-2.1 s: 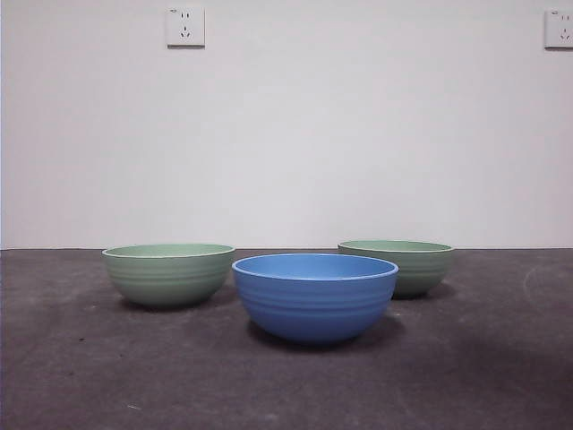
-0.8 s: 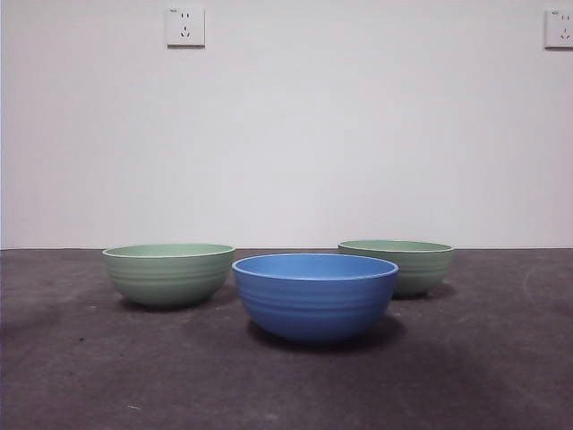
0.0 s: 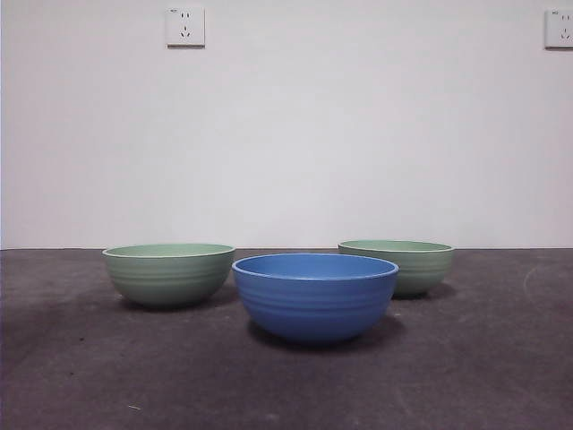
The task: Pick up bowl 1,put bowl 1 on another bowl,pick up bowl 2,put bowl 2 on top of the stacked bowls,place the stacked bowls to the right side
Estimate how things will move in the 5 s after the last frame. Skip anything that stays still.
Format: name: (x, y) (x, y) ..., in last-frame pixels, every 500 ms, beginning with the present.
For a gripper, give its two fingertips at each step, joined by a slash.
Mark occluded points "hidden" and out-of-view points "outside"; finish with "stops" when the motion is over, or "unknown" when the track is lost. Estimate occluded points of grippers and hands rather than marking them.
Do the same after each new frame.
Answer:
green ribbed bowl: (396, 268) (396, 268) (396, 268) (396, 268) (396, 268) (396, 268) (393, 264) (386, 228) (348, 180) (314, 246) (316, 272)
right gripper: outside outside outside (485, 43)/(568, 101) (453, 129)/(533, 166) (424, 235)/(489, 257) (433, 254)/(448, 261) (434, 227)/(443, 230) (404, 173)/(416, 177) (371, 231)/(384, 233) (364, 230)/(383, 235)

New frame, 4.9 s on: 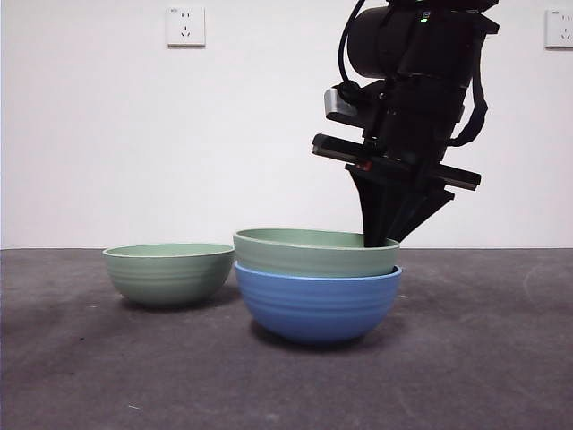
green ribbed bowl: (168, 274) (168, 274) (168, 274) (167, 273) (171, 255) (215, 179) (303, 214) (311, 242) (314, 254) stops
left gripper: outside (0, 72)/(26, 39) (51, 204)/(123, 180) (95, 256)/(145, 247) (113, 251)/(124, 250) (153, 176)/(165, 172) (235, 210)/(252, 207) (230, 234)/(265, 226) (210, 127)/(249, 110) outside outside
right gripper: (371, 254)/(383, 256) (349, 172)/(384, 180) outside outside outside outside outside outside (399, 47)/(492, 87) (360, 169)/(454, 196) (346, 272)/(415, 291)

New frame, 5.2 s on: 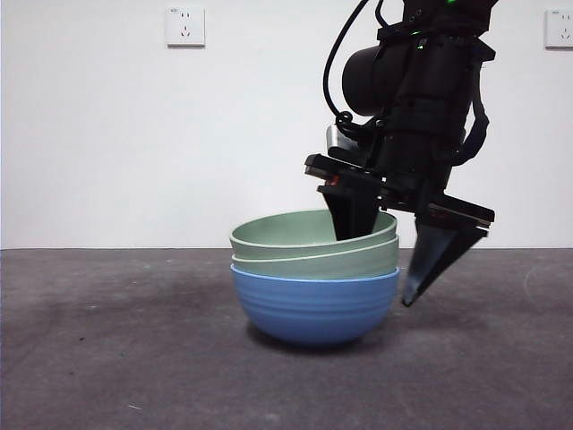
green ribbed bowl: (316, 274) (303, 266) (377, 197) (452, 235) (453, 249) (458, 252) stops
green ribbed bowl: (314, 254) (301, 246) (376, 181) (451, 220) (454, 235) (458, 239) stops
blue ribbed bowl: (315, 297) (303, 290) (378, 216) (452, 250) (454, 264) stops
right gripper: (353, 287)/(406, 305) (356, 269)/(384, 281) (420, 204)/(442, 214) (493, 244)/(513, 251) (493, 259)/(515, 269) (489, 253)/(527, 271) (499, 138)/(550, 162) outside outside outside outside

